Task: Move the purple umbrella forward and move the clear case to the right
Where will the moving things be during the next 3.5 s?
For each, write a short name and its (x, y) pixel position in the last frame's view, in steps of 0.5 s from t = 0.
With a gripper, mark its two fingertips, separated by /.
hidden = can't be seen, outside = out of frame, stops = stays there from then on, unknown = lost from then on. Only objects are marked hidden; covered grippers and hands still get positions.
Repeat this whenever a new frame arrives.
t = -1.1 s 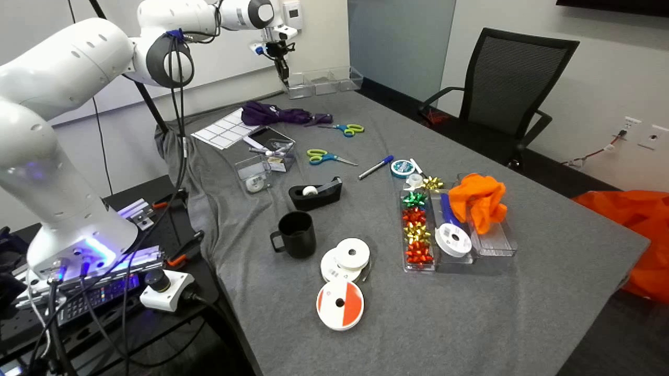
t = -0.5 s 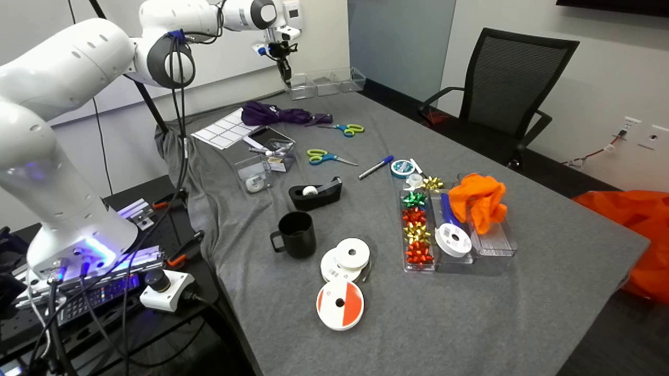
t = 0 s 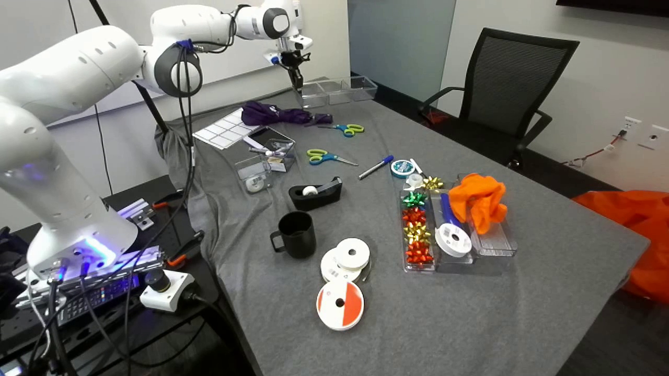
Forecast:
clear plastic compartment case: (338, 92) (350, 101) (351, 111) stops
gripper: (300, 96)/(300, 95) (316, 106)/(315, 106) (317, 119)/(316, 119) (321, 121)/(319, 121) (331, 124)/(320, 122) (328, 115)/(311, 109) (328, 97)/(311, 89) (327, 87)/(312, 77)

